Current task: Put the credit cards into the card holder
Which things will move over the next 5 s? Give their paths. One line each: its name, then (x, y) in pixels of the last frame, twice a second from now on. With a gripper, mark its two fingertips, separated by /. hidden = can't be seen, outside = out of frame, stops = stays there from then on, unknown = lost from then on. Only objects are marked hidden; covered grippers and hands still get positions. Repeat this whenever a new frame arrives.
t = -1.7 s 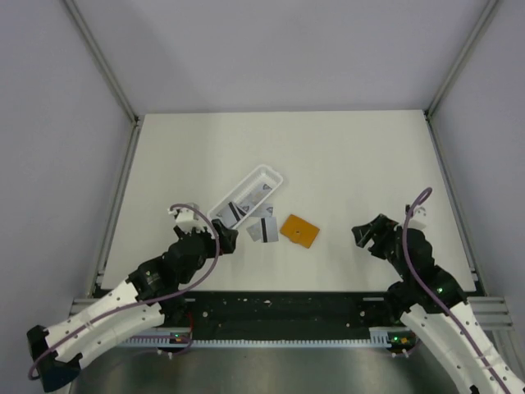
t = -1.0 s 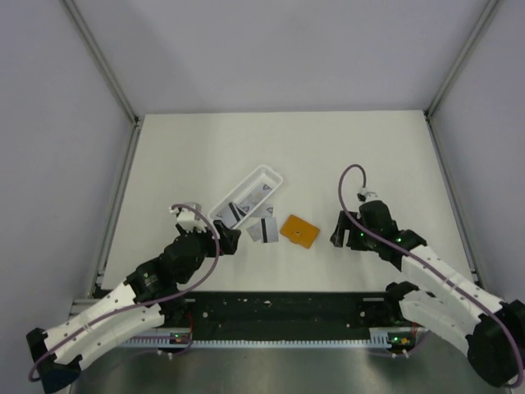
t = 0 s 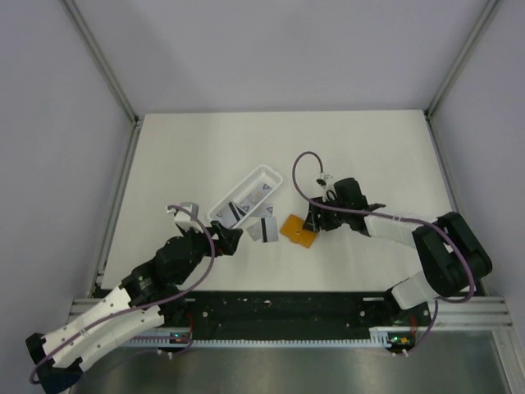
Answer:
orange card holder: (299, 231) (296, 233) (291, 233) (286, 236) (288, 242) (282, 237) (279, 223) (282, 215) (282, 228) (285, 248) (287, 246)
robot's left gripper: (217, 228)/(241, 230) (217, 229)/(241, 230) (220, 228)/(244, 232) (249, 213)/(268, 232) (271, 226)/(281, 242) (272, 233)/(272, 233) (264, 215)/(264, 215) (271, 213)/(272, 213) (253, 202)/(263, 216) (268, 230)/(275, 246) (280, 253)/(281, 254)
robot's right gripper: (304, 226)/(315, 224) (306, 230)/(309, 229) (307, 225)/(307, 225) (300, 232)/(300, 232) (302, 237)/(302, 237) (305, 232)/(308, 216) (301, 225)/(302, 213) (293, 221)/(293, 220) (292, 222)/(292, 222) (297, 250)/(297, 250) (300, 253)/(300, 251)

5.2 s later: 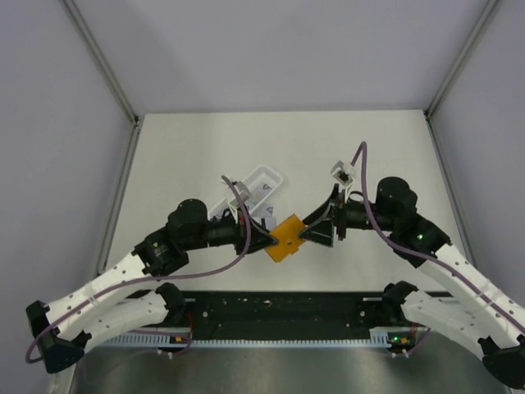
orange card holder: (286, 238) (284, 221) (285, 212) (289, 209) (297, 213) (315, 234) (321, 240) stops
robot's left gripper: (277, 238)/(278, 239) (277, 226)/(279, 227) (283, 214)/(285, 215) (283, 216)/(285, 217) (282, 210)/(283, 211) (308, 227)/(317, 230) (263, 210)/(277, 212) (245, 232)/(256, 233) (233, 234)/(242, 234) stops
robot's right gripper: (298, 234)/(303, 222) (296, 211)/(307, 211) (291, 210)/(301, 213) (292, 215)/(300, 217) (331, 210)/(343, 212) (331, 209)/(348, 211) (313, 218)/(324, 217) (271, 226)/(284, 223) (259, 221)/(275, 215) (260, 220)/(276, 214) (263, 224)/(276, 219)

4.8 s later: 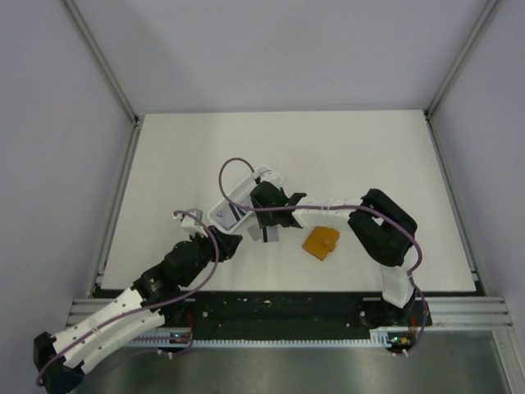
grey credit card with black stripe: (269, 230) (271, 237) (272, 242) (272, 242) (274, 252) (276, 271) (278, 279) stops
robot's left gripper: (232, 236)/(240, 236) (232, 236)/(240, 236) (231, 237)/(239, 236) (230, 238)/(237, 238) (230, 238)/(238, 238) (231, 239)/(238, 239) (241, 245)/(248, 246) (267, 254)/(274, 256) (270, 256)/(276, 258) (272, 265)/(278, 267) (274, 270)/(279, 271)
robot's right gripper: (263, 220)/(276, 216) (268, 237)/(279, 232) (278, 245)/(286, 241) (267, 239)/(271, 237) (270, 250)/(273, 248) (278, 283)/(281, 281) (281, 270)/(290, 266) (297, 293)/(307, 292) (291, 293)/(301, 296) (291, 291)/(300, 296) (288, 289)/(297, 295)

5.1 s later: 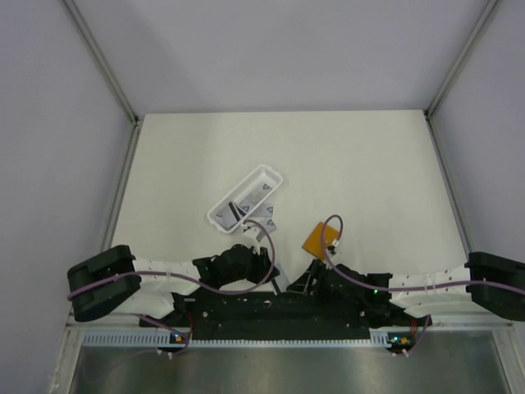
grey credit card with black stripe: (278, 279) (278, 279) (278, 279) (278, 281) (277, 283) (276, 285) (275, 283) (288, 256) (285, 252) (282, 254) (281, 255)
robot's left gripper: (274, 269)/(279, 271) (271, 253)/(277, 255) (274, 258)/(279, 259) (275, 263)/(279, 264) (275, 266)/(279, 267) (274, 266)/(278, 267) (264, 263)/(279, 266) (252, 237)/(271, 241) (270, 241)/(279, 249) (273, 245)/(280, 252) (281, 252)/(284, 254)
robot's right gripper: (289, 288)/(298, 294) (289, 288)/(298, 294) (290, 287)/(299, 293) (286, 286)/(295, 293) (280, 287)/(286, 293) (285, 292)/(285, 293) (282, 290)/(282, 290) (297, 266)/(297, 266) (296, 264)/(296, 264) (298, 262)/(298, 262) (291, 266)/(291, 266)

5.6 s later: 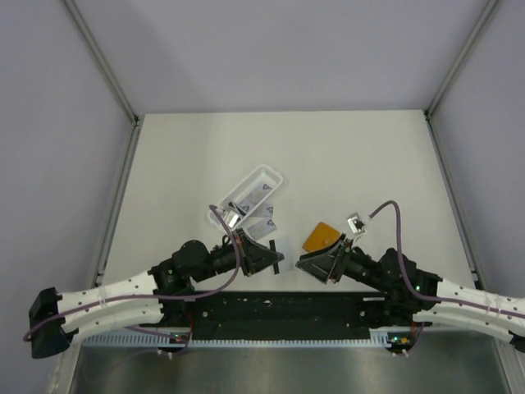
grey credit card with black stripe: (280, 255) (291, 262) (291, 261) (292, 261) (296, 266) (305, 255) (313, 245) (335, 238) (350, 245) (343, 247) (335, 244)
robot's left gripper: (282, 255)/(282, 255) (293, 264)/(293, 264) (292, 260)/(293, 263) (287, 256)/(287, 256) (291, 262)/(291, 262) (291, 260)/(291, 260) (280, 248)/(286, 257) (277, 241)/(285, 244) (296, 225)/(296, 225) (297, 229)/(297, 229) (304, 243)/(304, 243)
robot's right gripper: (297, 262)/(300, 257) (292, 266)/(297, 260) (296, 263)/(296, 263) (295, 262)/(295, 262) (293, 263)/(294, 262) (293, 264)/(294, 263) (299, 259)/(299, 259) (335, 229)/(335, 229) (356, 244)/(356, 244) (343, 245)/(343, 245) (336, 242)/(336, 242)

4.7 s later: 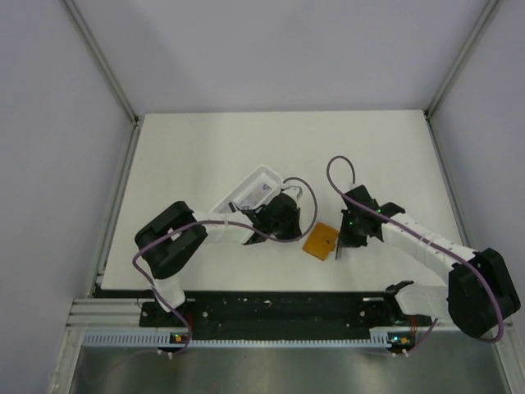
orange card holder: (321, 240) (316, 246) (308, 252) (308, 252) (309, 252) (312, 253) (315, 254) stops
grey credit card with black stripe: (339, 246) (333, 245) (326, 246) (315, 241) (314, 245) (323, 246) (332, 247) (324, 242) (319, 243) (327, 252) (337, 261)
robot's left gripper: (300, 235)/(300, 235) (301, 252)/(301, 252) (281, 259)/(281, 259) (292, 258)/(292, 258) (306, 256)/(306, 256) stops
robot's right gripper: (340, 244)/(340, 244) (333, 243)/(333, 243) (330, 244)/(330, 244) (312, 243)/(312, 243) (312, 244)/(312, 244) (324, 244)/(324, 244) (332, 244)/(332, 244) (322, 236)/(322, 236) (317, 246)/(317, 246) (328, 247)/(328, 247) (338, 260)/(338, 260)

